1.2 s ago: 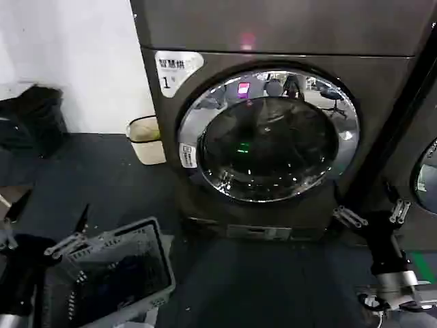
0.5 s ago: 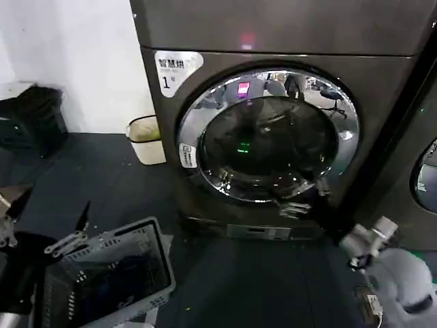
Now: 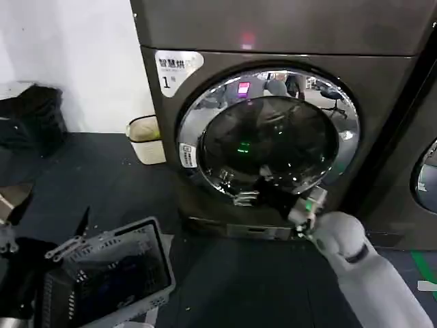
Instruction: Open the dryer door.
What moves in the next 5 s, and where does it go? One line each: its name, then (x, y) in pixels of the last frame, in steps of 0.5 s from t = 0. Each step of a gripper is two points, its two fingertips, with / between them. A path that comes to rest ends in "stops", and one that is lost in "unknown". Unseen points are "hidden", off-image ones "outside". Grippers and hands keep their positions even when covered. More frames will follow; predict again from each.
round chrome-rimmed dryer door: (269, 135) (269, 135) (269, 135) (268, 137) (268, 145) (271, 157) (278, 173) (282, 180) (288, 189) (324, 206) (378, 219)
robot's left gripper: (58, 191)/(104, 202) (56, 193)/(102, 204) (56, 193)/(102, 204) (60, 189)/(104, 202) (80, 177)/(120, 192) (104, 169)/(131, 186) (149, 159)/(167, 178) (206, 175)/(219, 195) (247, 188)/(256, 214) (279, 207)/(286, 238) (337, 223)/(348, 259)
robot's right gripper: (215, 185)/(232, 167) (198, 182)/(213, 164) (184, 178)/(199, 161) (180, 187)/(193, 168) (183, 207)/(193, 184) (200, 248)/(204, 218) (227, 278)/(223, 242) (261, 275)/(259, 238) (359, 212)/(375, 185) outside outside

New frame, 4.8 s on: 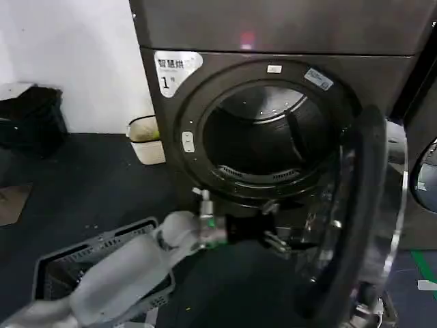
round chrome-rimmed dryer door: (356, 219) (402, 216) (418, 200) (422, 186) stops
robot's left gripper: (312, 220)/(319, 255) (380, 220)/(396, 260) outside (399, 211)/(414, 244) (423, 202)/outside outside (333, 209)/(343, 249) (229, 227)/(232, 259) (155, 249)/(152, 279) (121, 257)/(115, 285) (110, 259)/(101, 287)

